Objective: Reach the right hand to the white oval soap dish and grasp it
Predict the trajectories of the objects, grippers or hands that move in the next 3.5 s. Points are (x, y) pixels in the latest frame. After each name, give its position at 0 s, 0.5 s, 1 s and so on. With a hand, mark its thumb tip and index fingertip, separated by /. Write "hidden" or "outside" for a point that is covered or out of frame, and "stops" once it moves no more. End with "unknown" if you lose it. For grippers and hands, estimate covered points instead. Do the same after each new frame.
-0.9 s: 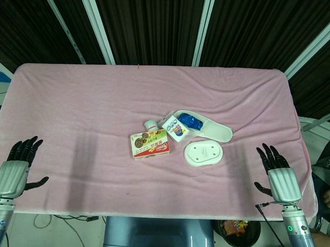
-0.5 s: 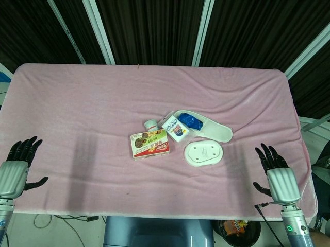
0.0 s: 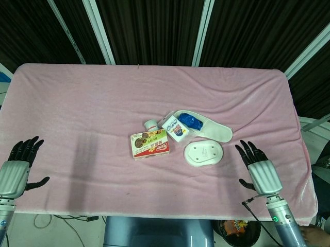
white oval soap dish: (204, 153) (204, 153) (204, 153) (204, 153) (204, 153) (204, 154) (207, 153) (215, 148)
right hand: (240, 180)/(236, 146) (220, 177)/(213, 149) (208, 171)/(199, 146) (209, 166)/(198, 138) (208, 166)/(196, 137) (208, 166)/(196, 140) (211, 165)/(200, 138) (216, 163)/(209, 131)

